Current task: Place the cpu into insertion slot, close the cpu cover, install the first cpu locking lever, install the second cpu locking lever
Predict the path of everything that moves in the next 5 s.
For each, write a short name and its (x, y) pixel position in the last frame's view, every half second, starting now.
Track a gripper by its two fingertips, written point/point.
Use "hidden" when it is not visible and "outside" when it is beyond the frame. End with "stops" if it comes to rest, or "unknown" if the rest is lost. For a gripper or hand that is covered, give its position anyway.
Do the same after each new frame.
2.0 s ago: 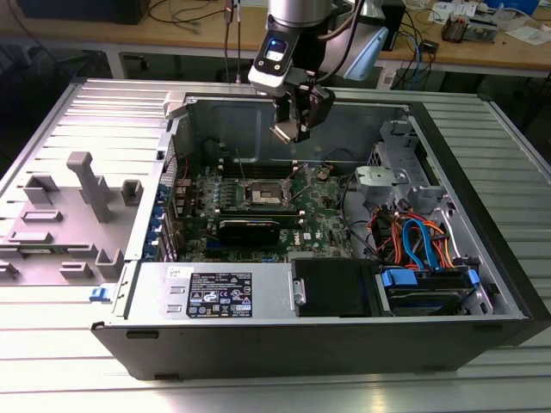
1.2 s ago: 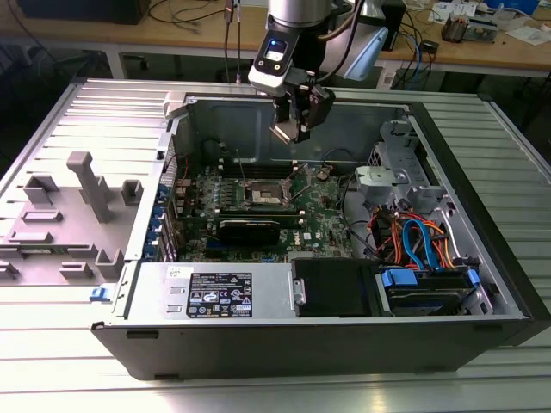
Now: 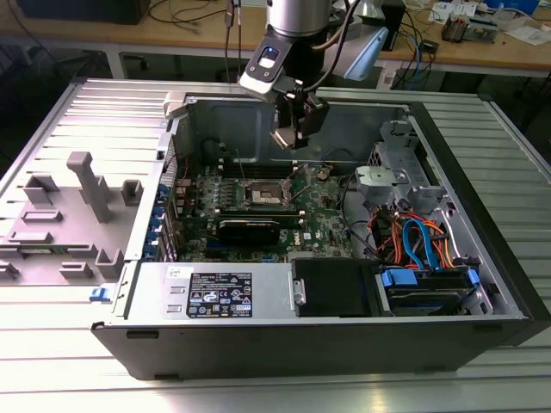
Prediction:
silver cpu chip: (287, 137) (287, 137) (287, 138) (286, 138) (286, 138) (284, 139) (280, 139) (273, 139) (270, 140) stops
gripper: (298, 146)/(285, 130) (298, 147)/(285, 131) (298, 147)/(285, 131) (298, 147)/(285, 131) (297, 147)/(284, 131) (296, 148)/(284, 131) (290, 149)/(279, 132) (281, 149)/(270, 132) (278, 151)/(269, 133) stops

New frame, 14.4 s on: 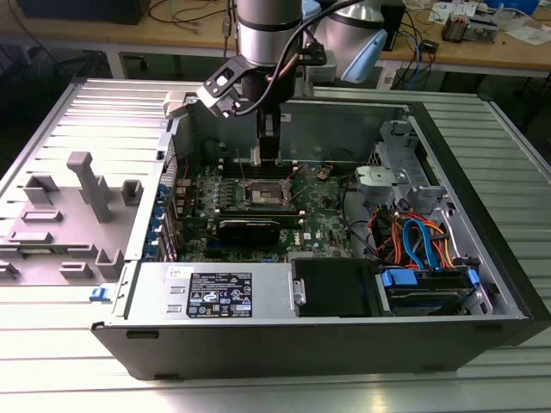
silver cpu chip: (267, 157) (267, 160) (266, 163) (266, 166) (266, 168) (266, 169) (266, 170) (266, 173) (266, 176) stops
gripper: (268, 168)/(267, 150) (267, 169)/(267, 151) (267, 172)/(266, 154) (267, 177)/(266, 159) (267, 180)/(266, 162) (267, 180)/(266, 163) (267, 181)/(266, 163) (267, 183)/(266, 165) (267, 187)/(266, 170) stops

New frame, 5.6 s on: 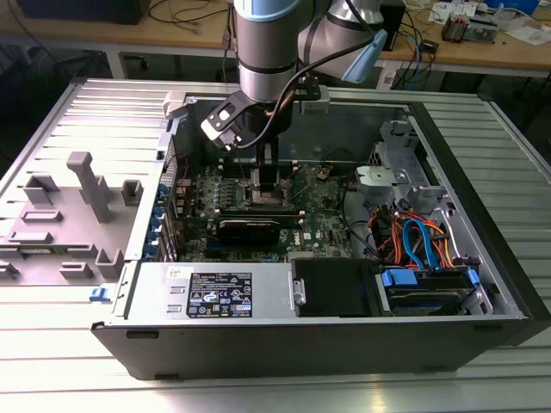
silver cpu chip: (266, 177) (266, 180) (266, 184) (266, 187) stops
gripper: (267, 189)/(266, 171) (266, 191)/(266, 174) (266, 195)/(266, 177) (267, 198)/(266, 180) stops

